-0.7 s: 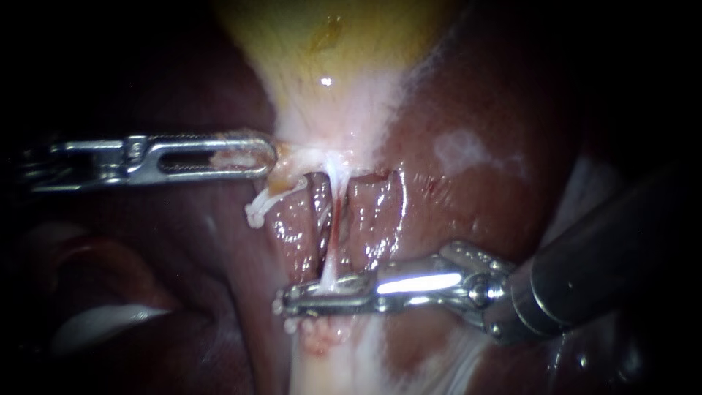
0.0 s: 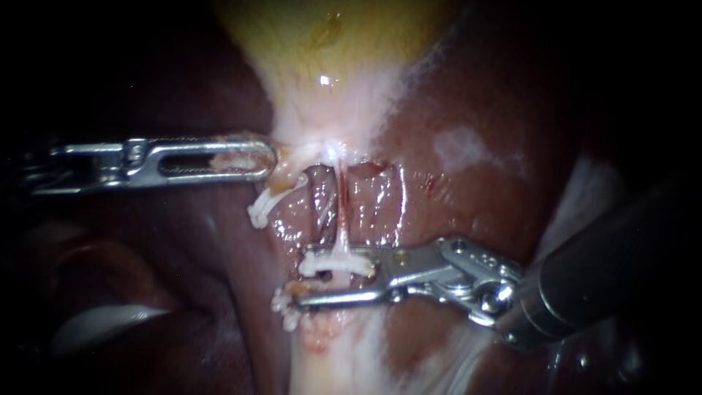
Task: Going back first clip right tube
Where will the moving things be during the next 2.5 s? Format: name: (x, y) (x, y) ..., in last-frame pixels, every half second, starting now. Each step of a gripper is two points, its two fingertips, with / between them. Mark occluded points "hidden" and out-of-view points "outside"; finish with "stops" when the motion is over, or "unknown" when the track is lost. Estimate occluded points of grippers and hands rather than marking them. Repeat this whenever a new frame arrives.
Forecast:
left gripper: (274, 156)/(274, 163) (274, 156)/(274, 163) (274, 157)/(274, 163) (290, 160)/(290, 167) (319, 166)/(319, 173) (329, 166)/(329, 173)
right gripper: (306, 252)/(295, 302) (334, 231)/(327, 285) (376, 206)/(374, 269) (420, 182)/(420, 252) (425, 184)/(425, 254) (424, 187)/(423, 256)

